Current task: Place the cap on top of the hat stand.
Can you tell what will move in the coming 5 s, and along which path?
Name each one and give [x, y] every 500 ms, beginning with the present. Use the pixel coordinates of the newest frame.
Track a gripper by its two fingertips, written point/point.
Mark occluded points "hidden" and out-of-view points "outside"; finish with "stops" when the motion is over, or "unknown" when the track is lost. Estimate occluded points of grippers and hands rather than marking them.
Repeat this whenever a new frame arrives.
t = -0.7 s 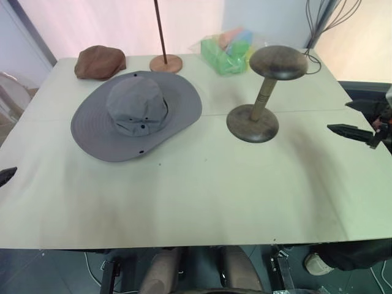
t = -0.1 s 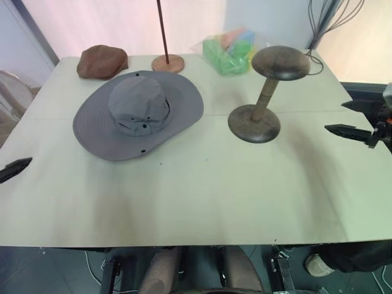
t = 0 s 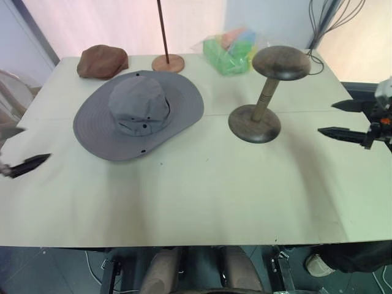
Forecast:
gray wide-brim hat: [138, 115] [140, 111] [142, 108] [145, 92] [198, 34] [276, 57] [286, 83] [288, 96] [285, 96] [282, 94] [279, 93]
left gripper: [26, 129]/[51, 154] [69, 132]/[84, 148] [111, 134]/[116, 141] [126, 117]/[127, 121] [197, 36]/[196, 39] [237, 81]/[235, 84] [247, 93]/[246, 95] [240, 112]/[239, 115] [243, 97]/[238, 109] [187, 73]/[190, 95] [126, 47]/[137, 75]
right gripper: [331, 105]/[317, 130] [311, 115]/[299, 144] [291, 124]/[281, 159] [289, 122]/[279, 159] [356, 88]/[335, 123] outside outside outside [375, 99]/[364, 129] outside outside

